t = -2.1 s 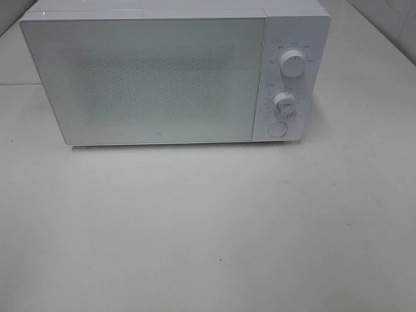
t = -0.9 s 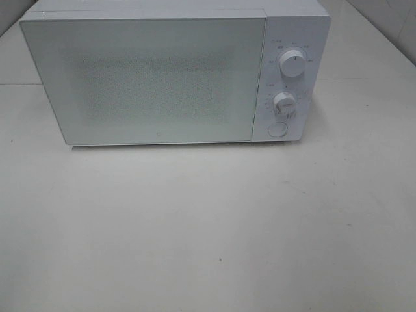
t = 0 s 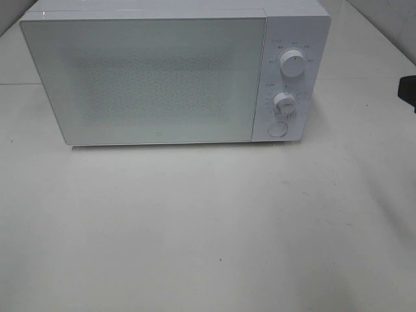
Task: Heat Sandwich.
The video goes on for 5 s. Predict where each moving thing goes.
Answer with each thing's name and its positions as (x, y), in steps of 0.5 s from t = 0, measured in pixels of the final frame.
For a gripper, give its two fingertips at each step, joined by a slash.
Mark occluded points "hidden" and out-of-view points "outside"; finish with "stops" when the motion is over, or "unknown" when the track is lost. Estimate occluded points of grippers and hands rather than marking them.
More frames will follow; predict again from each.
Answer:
black robot gripper: outside outside (333, 151)/(333, 126) (298, 165)/(304, 138) (269, 174)/(279, 146) (270, 162)/(280, 142) (307, 164)/(290, 129) (301, 161)/(297, 130) (298, 150)/(298, 142) (296, 150)/(296, 146) (287, 144)/(287, 139)

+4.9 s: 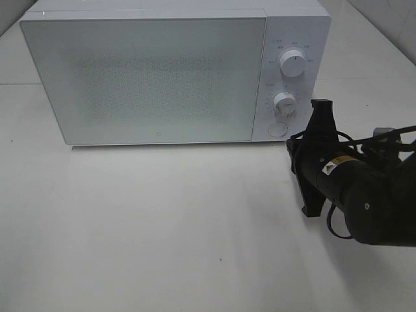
white microwave door: (151, 83) (151, 83) (151, 83) (151, 85) (150, 92) (115, 135) (81, 157) (77, 159) stops
black robot gripper: (289, 146)/(289, 141) (283, 136)/(283, 131) (274, 132)/(274, 128) (277, 130)/(277, 127) (276, 129)/(276, 125) (276, 129)/(276, 125) (274, 129)/(274, 125) (271, 132)/(271, 127) (276, 131)/(276, 126) (281, 135)/(281, 131) (283, 138)/(273, 120)

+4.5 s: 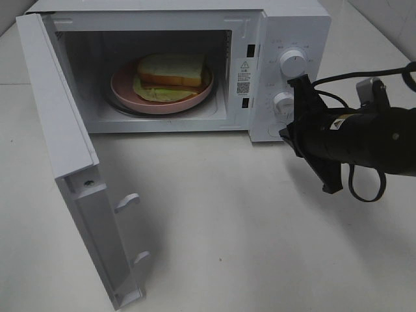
black robot gripper: (281, 135)/(281, 131) (283, 138)/(273, 120) (285, 142)/(266, 109) (292, 153)/(272, 127) (306, 169)/(294, 158) (309, 175)/(298, 177) (306, 166)/(295, 179) (263, 133)/(254, 155) (231, 117)/(224, 140) (201, 99)/(196, 126) (188, 95)/(184, 121)

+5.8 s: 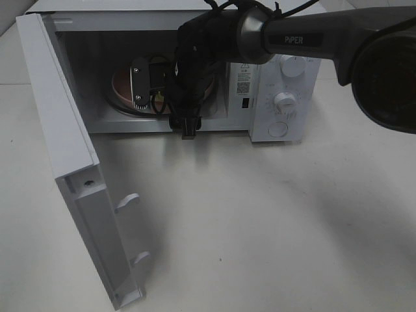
pink plate: (162, 86) (169, 80) (172, 83) (172, 89) (172, 98) (171, 102) (171, 106) (189, 117) (213, 129) (239, 134) (270, 142)
sandwich: (170, 77) (177, 72) (180, 75) (181, 81) (181, 88) (181, 91) (183, 94) (200, 103) (222, 115) (246, 120) (277, 127)
black robot gripper: (181, 97)/(178, 112) (182, 96)/(181, 103) (186, 99)/(185, 105) (192, 102)/(190, 109) (198, 109)/(196, 116) (202, 113)/(200, 121) (209, 117)/(206, 125) (233, 129)/(231, 136) (264, 143)/(261, 151) (295, 154)/(291, 162) (326, 168)/(322, 176)

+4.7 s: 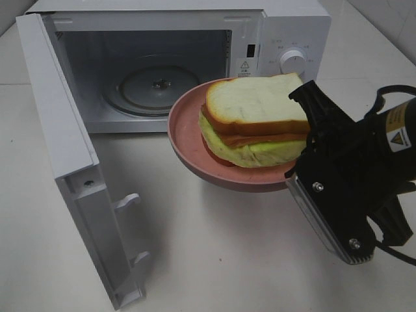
pink plate: (250, 135) (284, 146) (323, 140) (359, 134) hidden hidden hidden hidden hidden hidden hidden
sandwich: (256, 121) (291, 132) (331, 128) (368, 123) hidden hidden hidden hidden hidden hidden hidden
black robot gripper: (307, 158)/(303, 166) (339, 174)/(335, 183) (368, 173)/(365, 182) (392, 169)/(390, 178) (404, 166)/(402, 175) (412, 164)/(412, 173) (415, 162)/(415, 170) (415, 160)/(415, 168) (415, 155)/(415, 163) (415, 164)/(415, 172) (413, 176)/(412, 184)

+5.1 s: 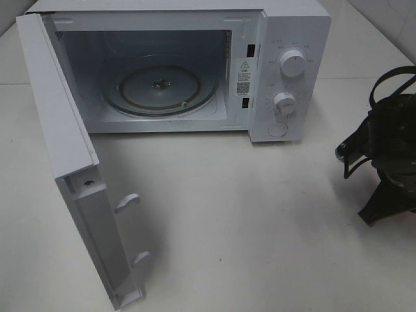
black robot gripper: (411, 179)/(410, 187) (400, 192)/(398, 200) (401, 190)/(396, 201) (403, 186)/(387, 205) (398, 182)/(369, 196) (403, 177)/(372, 186) outside outside outside outside outside

